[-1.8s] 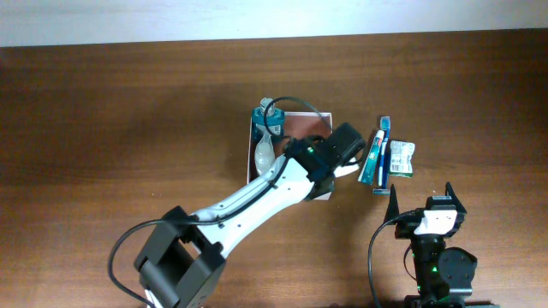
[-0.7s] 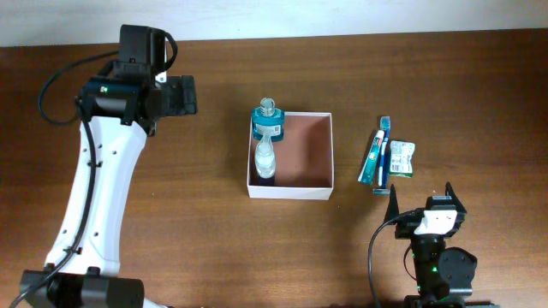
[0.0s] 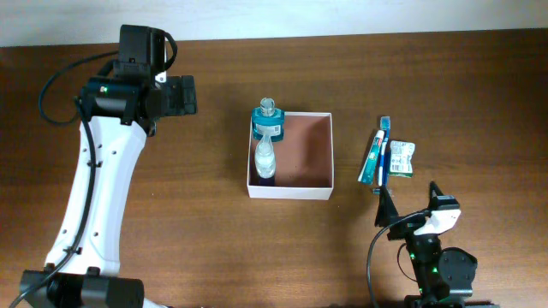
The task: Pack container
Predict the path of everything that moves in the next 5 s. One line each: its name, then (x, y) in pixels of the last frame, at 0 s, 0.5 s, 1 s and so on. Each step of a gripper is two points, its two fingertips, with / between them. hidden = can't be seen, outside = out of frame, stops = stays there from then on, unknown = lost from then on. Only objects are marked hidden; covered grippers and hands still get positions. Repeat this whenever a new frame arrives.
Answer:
robot's right gripper: (383, 187)/(424, 184) (389, 188)/(428, 187) (407, 150)/(455, 157) (395, 151)/(439, 156) (389, 154)/(415, 157) (388, 149)/(413, 152) (393, 154)/(418, 157) (396, 155)/(418, 158) (397, 158)/(417, 161) (395, 159)/(418, 161) (400, 160)/(413, 160)

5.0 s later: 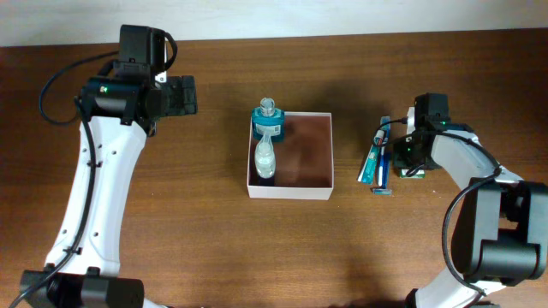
green and white packet: (412, 161) (412, 161) (413, 161) (415, 142) (381, 124) (324, 135) (301, 147) (296, 152) (291, 156) stops
robot's right gripper: (400, 160)/(413, 160) (400, 160)/(413, 160) (402, 160)/(412, 161) (406, 150)/(412, 150) (365, 117)/(372, 117) (308, 132)/(315, 132) (288, 145)/(295, 145) (286, 150)/(292, 149) (283, 152)/(296, 152) (308, 131)/(324, 131) (370, 136)/(386, 138)

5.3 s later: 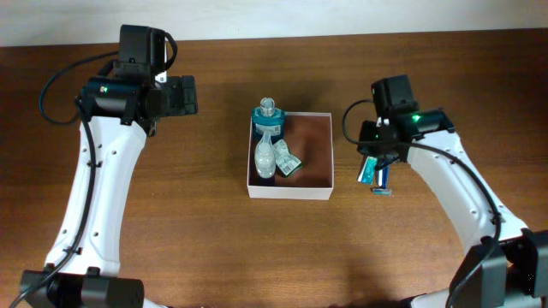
robot's right gripper: (367, 144)/(382, 147) (363, 150)/(376, 155) (360, 158)/(373, 163) (363, 155)/(376, 159) (362, 151)/(375, 155) (370, 151)/(383, 156) (369, 154)/(380, 158) (368, 156)/(378, 159) (365, 152)/(380, 157) (366, 152)/(383, 157) (370, 151)/(388, 155)

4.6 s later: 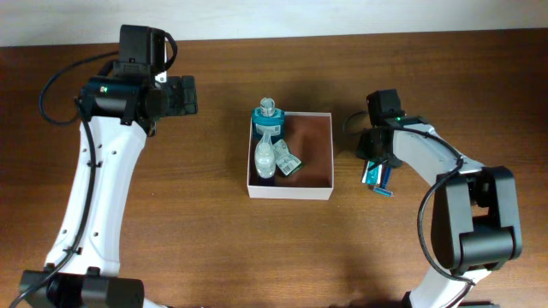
teal toothpaste tube: (374, 158) (373, 158) (372, 158) (372, 158) (371, 158) (371, 158) (370, 158) (370, 158) (367, 157) (367, 157) (362, 136)
robot's right gripper: (367, 151)/(384, 156) (370, 151)/(388, 155) (367, 152)/(377, 154) (362, 151)/(372, 153) (360, 152)/(371, 153) (359, 151)/(372, 154) (358, 151)/(373, 153) (358, 153)/(372, 155) (362, 153)/(368, 154) (365, 154)/(366, 154) (366, 145)/(367, 145)

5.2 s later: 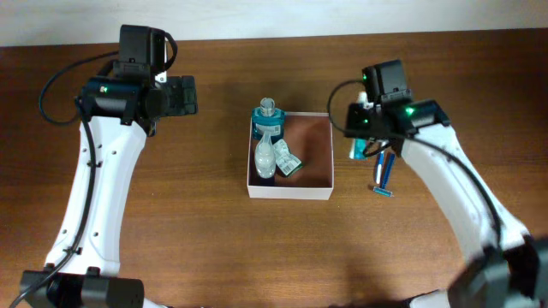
teal toothpaste tube: (360, 127) (327, 129) (317, 144) (309, 157) stops
robot's right gripper: (358, 123)/(358, 123) (324, 125)/(325, 125) (313, 139)/(314, 139) (305, 144)/(319, 143) (347, 125)/(363, 127) (378, 139)/(393, 142) (380, 166)/(395, 170) (384, 171)/(393, 174) (388, 172)/(397, 175) (385, 172)/(394, 175) (389, 173)/(391, 174)

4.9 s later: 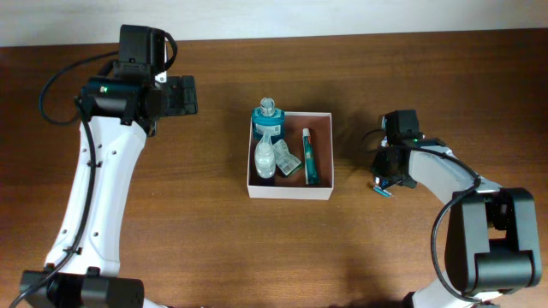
blue razor: (389, 176) (394, 180) (385, 147) (336, 151) (313, 157) (310, 162) (308, 165) stops
robot's right gripper: (387, 172)/(392, 174) (391, 176)/(391, 176) (378, 138)/(379, 138) (322, 142)/(323, 142) (308, 144)/(308, 144) (309, 151)/(309, 151) (303, 148)/(314, 147) (336, 123)/(348, 123) (363, 127)/(404, 137) (362, 146)/(394, 155) (365, 151)/(391, 158)

